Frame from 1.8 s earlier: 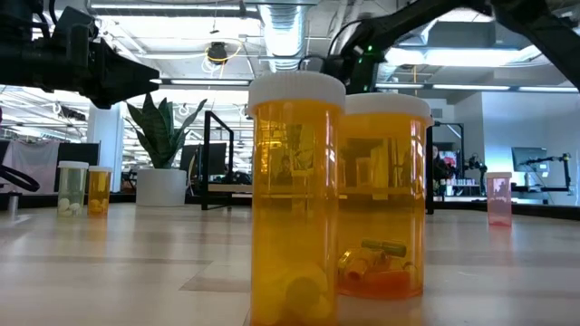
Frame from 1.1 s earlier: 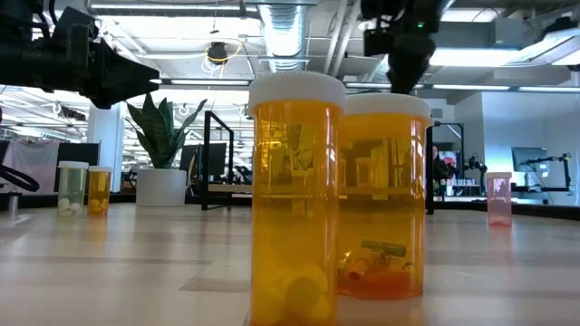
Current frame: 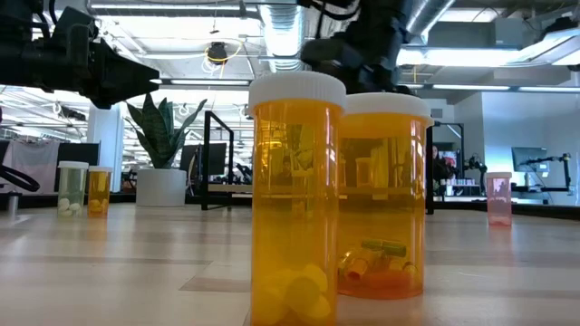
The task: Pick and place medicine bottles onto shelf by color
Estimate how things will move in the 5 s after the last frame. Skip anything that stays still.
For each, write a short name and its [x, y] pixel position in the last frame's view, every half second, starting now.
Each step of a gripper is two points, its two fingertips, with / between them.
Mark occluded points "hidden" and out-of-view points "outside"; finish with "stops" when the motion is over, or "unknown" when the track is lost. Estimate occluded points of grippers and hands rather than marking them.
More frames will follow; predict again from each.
small white-capped pill bottle: [311, 191] [311, 191] [311, 191] [311, 191] [311, 191] [311, 191] [312, 191] [320, 187] [340, 171] [344, 165] [341, 163]
robot's right gripper: [339, 147]/[353, 151] [317, 151]/[346, 157] [308, 152]/[336, 159] [304, 164]/[332, 171] [303, 205]/[331, 209] [305, 204]/[333, 209] [309, 204]/[324, 208] [322, 205]/[337, 209] [338, 167]/[349, 170] [343, 159]/[349, 161] [331, 160]/[332, 160]

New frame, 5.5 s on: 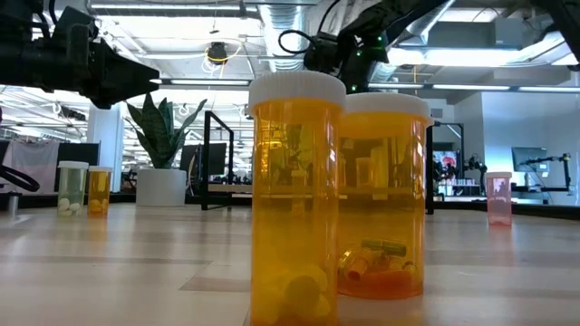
robot's right gripper: [319, 156]/[317, 155] [310, 166]/[308, 164] [306, 172]/[303, 171] [309, 175]/[306, 175] [309, 178]/[306, 177] stops

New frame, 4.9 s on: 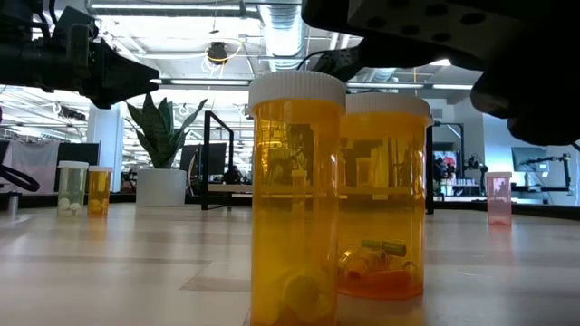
robot's right gripper: [312, 182]/[308, 181] [313, 182]/[308, 181] [316, 178]/[311, 177] [323, 162]/[319, 162] [332, 124]/[328, 128] [336, 106]/[332, 112] [336, 81]/[331, 90] [339, 80]/[341, 93] [305, 114]/[316, 122] [300, 145]/[323, 152] [288, 158]/[310, 166]

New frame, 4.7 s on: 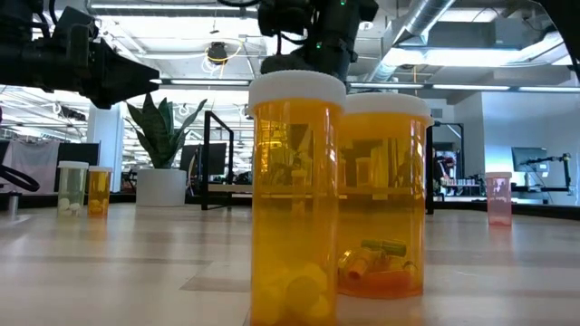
slim orange pill bottle: [299, 192] [299, 192] [299, 192] [299, 192] [296, 192] [293, 175] [292, 166] [293, 165] [293, 162] [295, 160] [295, 169]
robot's right gripper: [291, 149]/[313, 157] [287, 158]/[309, 166] [280, 195]/[303, 201] [286, 199]/[308, 205] [287, 198]/[296, 201] [290, 176]/[298, 179] [288, 159]/[291, 161] [297, 162]/[294, 163] [293, 166]/[287, 164] [295, 165]/[289, 164] [298, 177]/[292, 176]

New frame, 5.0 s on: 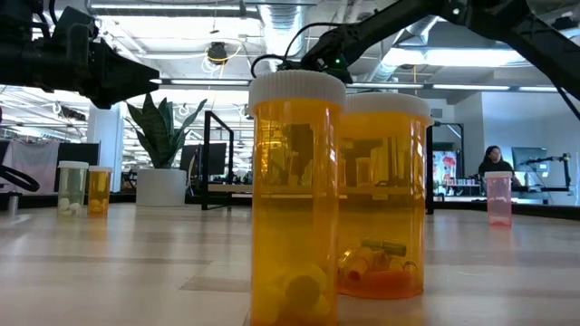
robot's right gripper: [298, 177]/[292, 176] [302, 178]/[296, 177] [299, 177]/[295, 176] [295, 176]/[288, 174] [309, 153]/[305, 156] [339, 119]/[332, 125] [370, 104]/[362, 105] [397, 87]/[393, 85] [425, 75]/[423, 71] [435, 84]/[433, 80] [435, 92]/[433, 87]

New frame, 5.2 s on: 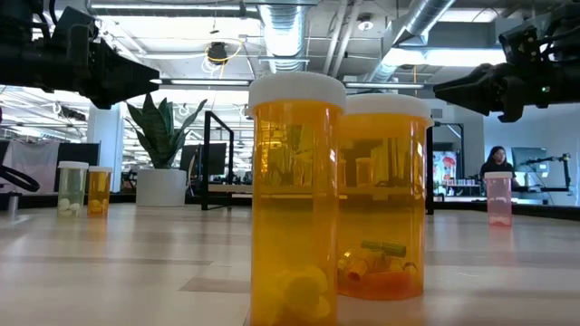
robot's left gripper: [159, 88]/[160, 79] [159, 88]/[160, 79] [151, 46]/[153, 29] [161, 61]/[167, 43] [214, 48]/[230, 31] [263, 90]/[286, 79] [279, 140]/[304, 133] [286, 155]/[316, 148] [283, 161]/[322, 153] [288, 168]/[315, 163] [292, 175]/[312, 172]
robot's right gripper: [435, 91]/[433, 87] [435, 91]/[433, 87] [435, 92]/[433, 87] [435, 96]/[432, 92] [437, 112]/[433, 106] [440, 127]/[435, 121] stops

